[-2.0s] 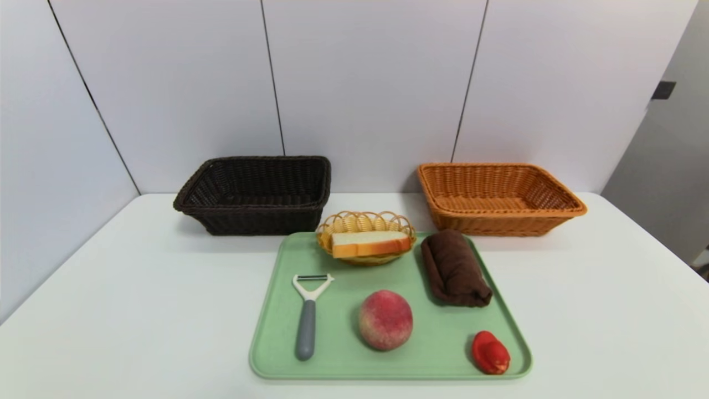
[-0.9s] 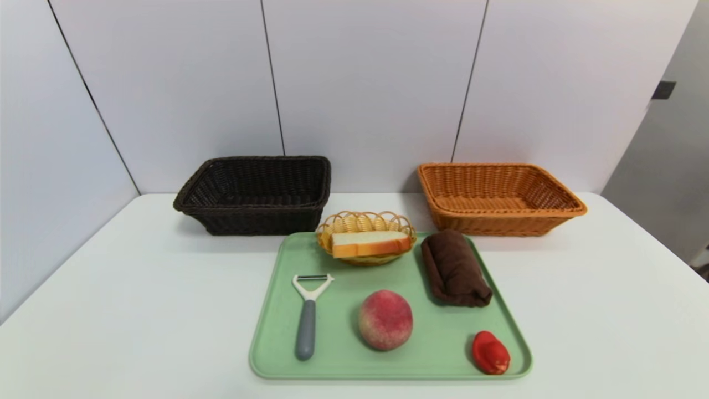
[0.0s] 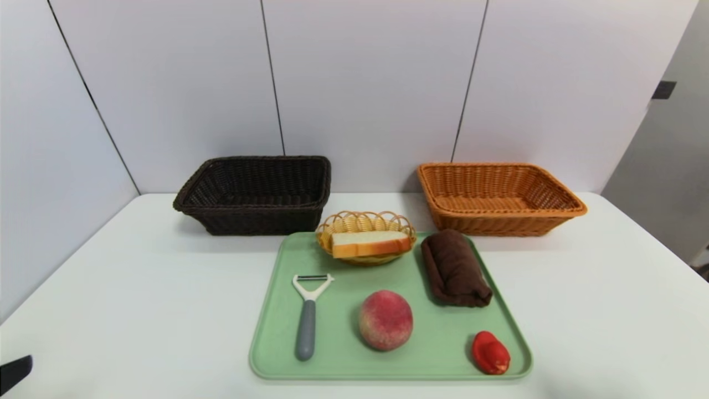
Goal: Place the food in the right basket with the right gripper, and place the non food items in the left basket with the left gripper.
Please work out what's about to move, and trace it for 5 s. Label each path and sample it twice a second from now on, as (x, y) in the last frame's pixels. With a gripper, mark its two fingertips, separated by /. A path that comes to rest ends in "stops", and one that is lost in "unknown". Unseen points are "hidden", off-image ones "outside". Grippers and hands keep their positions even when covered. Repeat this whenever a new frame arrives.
robot's left gripper: outside/(28, 356) (44, 287)/(114, 283) (134, 267)/(197, 252) (209, 272)/(269, 273) (266, 285)/(330, 292) (286, 297)/(351, 307) (284, 303)/(347, 312) (280, 311)/(341, 318) (277, 319)/(338, 325) (278, 321)/(339, 327) (286, 322)/(332, 327)
robot's right gripper: outside (657, 290)/outside (596, 245)/(651, 233) (530, 247)/(578, 229) (517, 254)/(564, 235) (513, 260)/(560, 241) (506, 259)/(553, 241) (509, 263)/(556, 244) (513, 265)/(560, 246) stops

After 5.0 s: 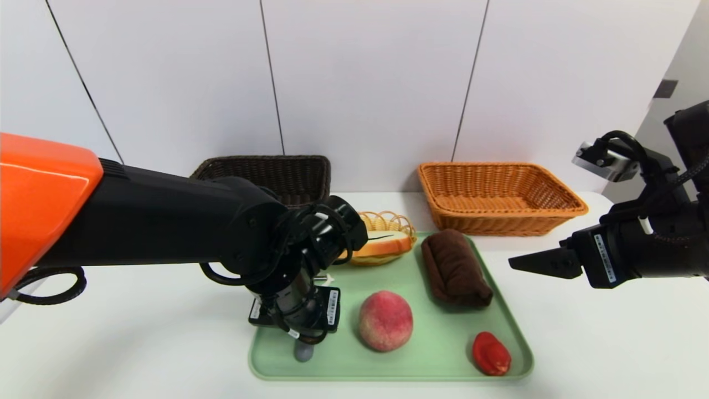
grey-handled peeler: (309, 314) (308, 317) (282, 286) (255, 254) (216, 170) (214, 147) (222, 152) (232, 165) (241, 177) (247, 185) (253, 192)
robot's left gripper: (286, 322)/(332, 327) (302, 323)/(311, 324) (291, 307)/(300, 308) (252, 274)/(262, 275) (210, 177)/(219, 177) (206, 148)/(214, 150) (216, 161)/(221, 165) (229, 169)/(232, 174) (236, 173)/(240, 181) (232, 159)/(249, 183) (222, 140)/(257, 159)
robot's right gripper: (516, 265)/(563, 246) (516, 265)/(563, 245) (516, 265)/(563, 245) (518, 263)/(565, 243) (517, 262)/(564, 243) (518, 270)/(565, 250) (521, 276)/(569, 255) (522, 273)/(571, 252) stops

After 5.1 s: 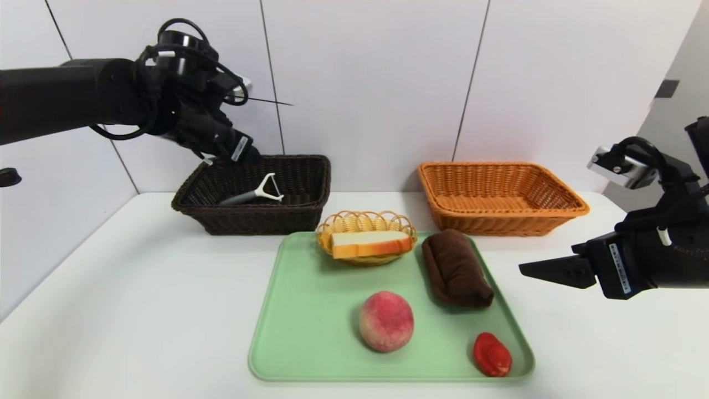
robot's left gripper: (222, 140)/(260, 158) (230, 161)/(281, 165) (247, 178)/(310, 173) (248, 215)/(317, 206) (223, 241)/(296, 238) (208, 248)/(281, 254) (206, 256)/(279, 264) (211, 257)/(283, 265) (216, 258)/(287, 265) stops
robot's right gripper: (526, 271)/(575, 250) (528, 269)/(577, 250) (529, 271)/(578, 252) (527, 271)/(575, 251) (487, 278)/(523, 233) (429, 248)/(458, 193) (394, 263)/(417, 207) (379, 270)/(400, 215) (369, 264)/(391, 212) (367, 259)/(389, 210) (365, 258)/(387, 210)

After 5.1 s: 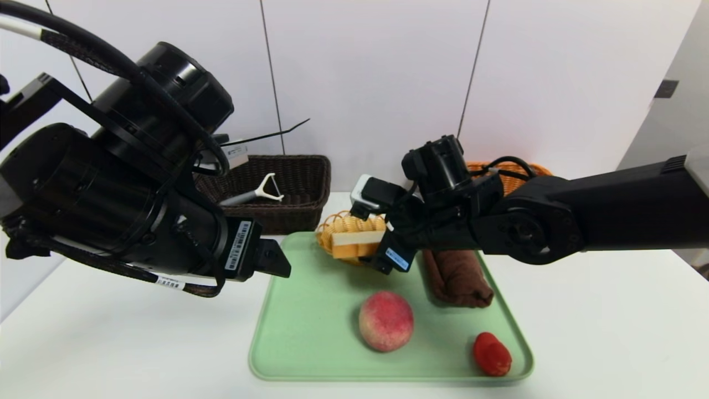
slice of bread: (370, 244) (368, 234) (365, 229) (367, 188) (412, 160) (482, 155) (505, 163) (522, 172) (506, 176) (489, 185) (486, 194)
robot's right gripper: (365, 259)/(387, 210) (371, 243)/(381, 223) (374, 234)/(376, 230) (379, 192)/(382, 188) (431, 155)/(433, 150) (504, 159)/(507, 154) (540, 169)/(542, 164) (535, 174)/(537, 169) (515, 179)/(517, 175) (500, 186)/(501, 182) (496, 195)/(504, 172)

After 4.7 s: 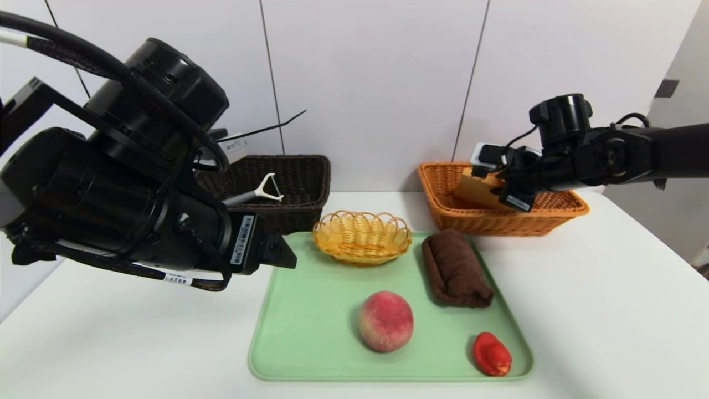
pink peach: (385, 320) (385, 320) (385, 320) (385, 320) (385, 320) (385, 320) (385, 320) (385, 320) (385, 320) (388, 303) (409, 248)
robot's left gripper: (222, 256)/(291, 260) (220, 255)/(290, 259) (214, 254)/(284, 258) (204, 250)/(276, 253) (192, 250)/(265, 250) (186, 253)/(260, 254) (185, 257)/(259, 259) stops
robot's right gripper: (497, 190)/(501, 181) (496, 194)/(507, 164) (506, 176)/(524, 135) (495, 169)/(525, 127) (449, 198)/(493, 164) (422, 278)/(473, 230) (397, 334)/(447, 282) (377, 347)/(424, 299) (368, 341)/(413, 297) (370, 331)/(399, 303) (390, 263)/(423, 238)

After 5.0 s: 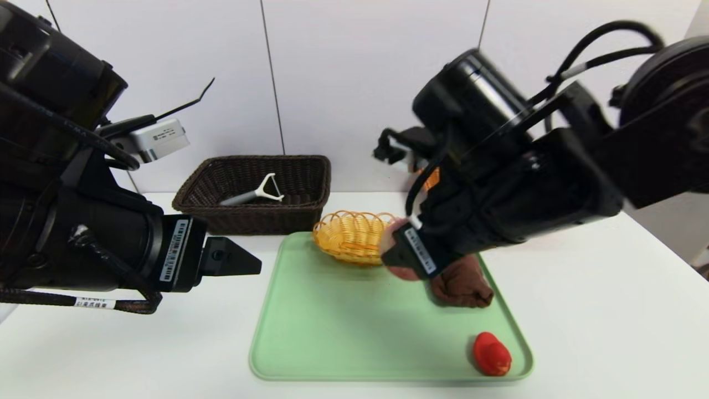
pink peach: (409, 248) (481, 180) (527, 146) (534, 163) (536, 178) (531, 191) stops
robot's left gripper: (182, 262)/(256, 264) (183, 263)/(256, 266) (182, 262)/(256, 264) (182, 262)/(255, 264) (182, 263)/(256, 265) (183, 264)/(256, 267) (182, 263)/(256, 266) (180, 262)/(253, 265) (183, 262)/(256, 264) (258, 220)/(329, 218) (345, 220)/(418, 218)
robot's right gripper: (390, 263)/(423, 238) (473, 163)/(510, 149) (514, 143)/(549, 135) (525, 169)/(557, 163) (524, 177)/(554, 171) (518, 187)/(556, 179) (522, 179)/(568, 170) (554, 155)/(612, 144) (586, 170)/(659, 161) (600, 184)/(677, 176) (590, 191)/(665, 186)

